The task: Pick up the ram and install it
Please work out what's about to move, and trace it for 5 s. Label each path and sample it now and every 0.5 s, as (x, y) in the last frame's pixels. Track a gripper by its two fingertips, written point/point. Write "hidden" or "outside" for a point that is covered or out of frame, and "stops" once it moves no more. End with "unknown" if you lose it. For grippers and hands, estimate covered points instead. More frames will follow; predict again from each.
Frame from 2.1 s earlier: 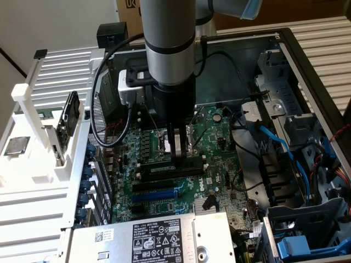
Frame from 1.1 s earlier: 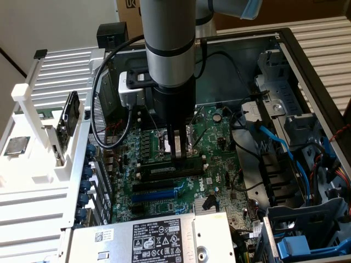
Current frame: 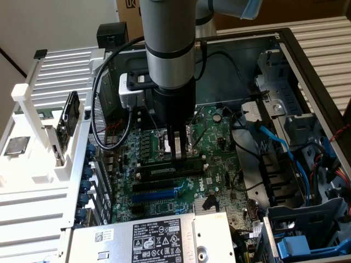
black robot gripper: (179, 167)/(179, 164) (179, 167)/(179, 164) (179, 168)/(179, 163) (179, 168)/(179, 163) (179, 168)/(179, 162) (179, 169)/(178, 160) (178, 168)/(178, 159) (177, 165)/(177, 156) stops

